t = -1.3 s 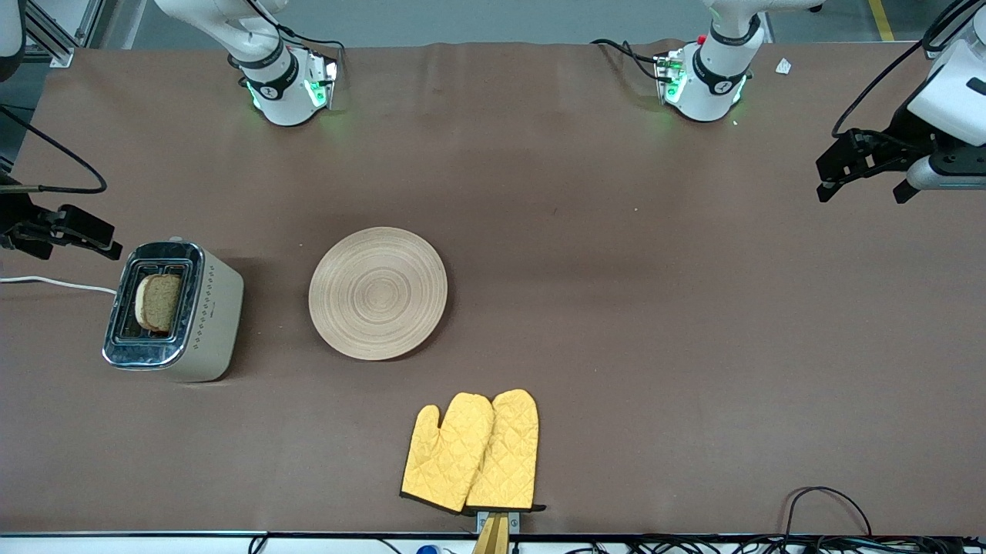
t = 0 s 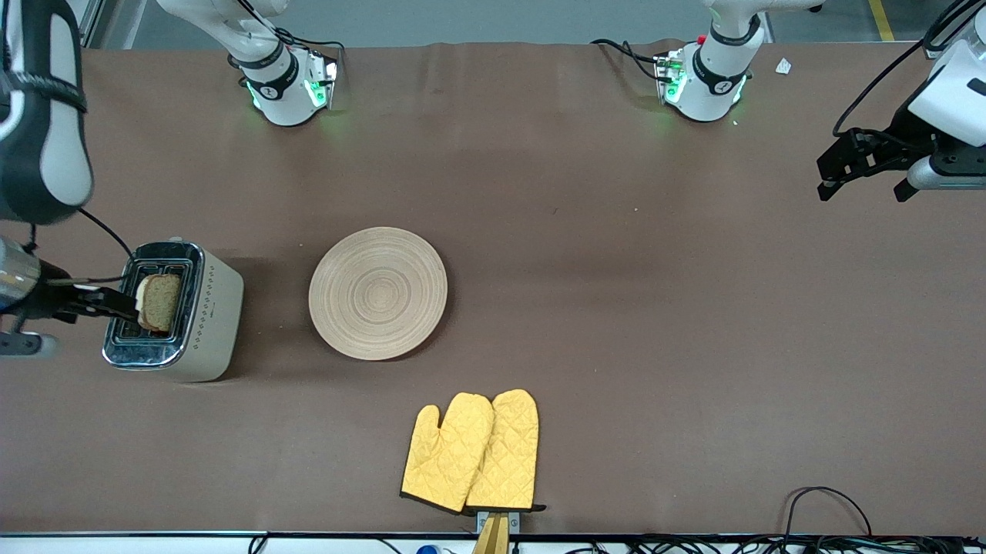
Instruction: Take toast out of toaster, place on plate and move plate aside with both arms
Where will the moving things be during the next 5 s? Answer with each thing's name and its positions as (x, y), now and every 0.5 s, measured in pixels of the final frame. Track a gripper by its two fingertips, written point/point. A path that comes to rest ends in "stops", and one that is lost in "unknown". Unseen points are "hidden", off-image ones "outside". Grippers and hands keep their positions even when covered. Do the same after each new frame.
slice of toast: (157, 303) (157, 303) (157, 303) (147, 301) (189, 294) (311, 293) (370, 299) (352, 303) (343, 304) stops
robot's left gripper: (823, 195)/(893, 196) (824, 196)/(894, 197) (824, 196)/(894, 197) (824, 196)/(894, 197) (824, 196)/(894, 197) (825, 196)/(894, 197) (811, 203)/(877, 205) (694, 235)/(734, 241) (553, 302)/(582, 297) (446, 301)/(475, 297) (424, 292)/(445, 294)
robot's right gripper: (74, 317)/(132, 317) (107, 323)/(159, 319) (125, 312)/(162, 308) (135, 313)/(141, 312) (125, 296)/(132, 295) (311, 301)/(315, 300) (361, 303)/(364, 302) (323, 307)/(328, 306) (292, 308)/(323, 303) (236, 315)/(275, 307) (128, 308)/(179, 299)

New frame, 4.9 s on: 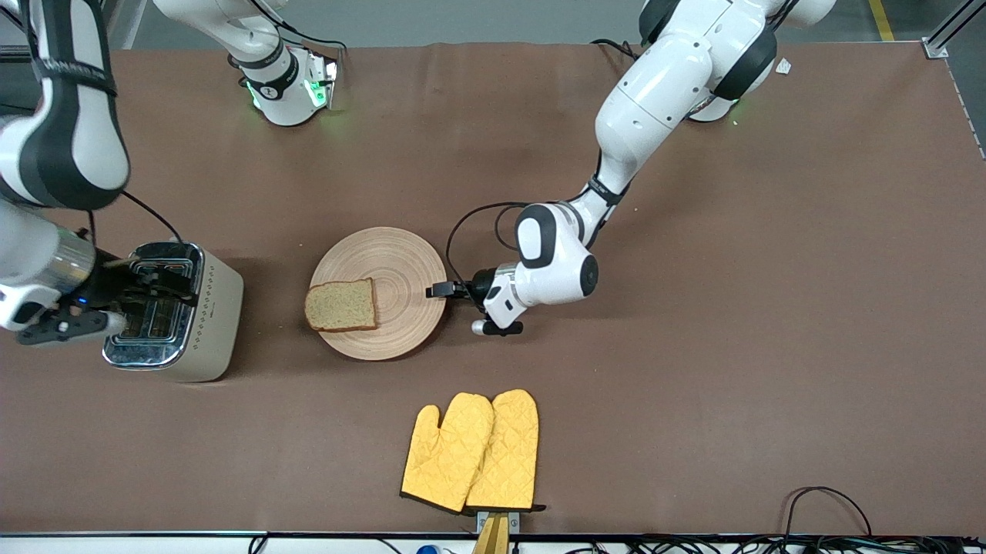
slice of toast: (342, 305) (342, 305) (364, 314) (494, 316) (606, 309) (656, 313) stops
round wooden plate: (377, 292) (377, 292) (406, 306) (540, 314) (648, 308) (694, 310) stops
robot's left gripper: (425, 293)/(449, 294) (428, 294)/(432, 296) (458, 314)/(461, 315) (599, 335)/(600, 336) (724, 331)/(724, 333) (748, 327)/(748, 328) (760, 329)/(762, 337) (784, 340)/(811, 365) (758, 299)/(817, 316) (801, 208)/(871, 216) (799, 204)/(866, 209)
robot's right gripper: (144, 312)/(193, 302) (35, 258)/(92, 255) outside/(53, 182) outside/(68, 183) (31, 226)/(98, 224) stops

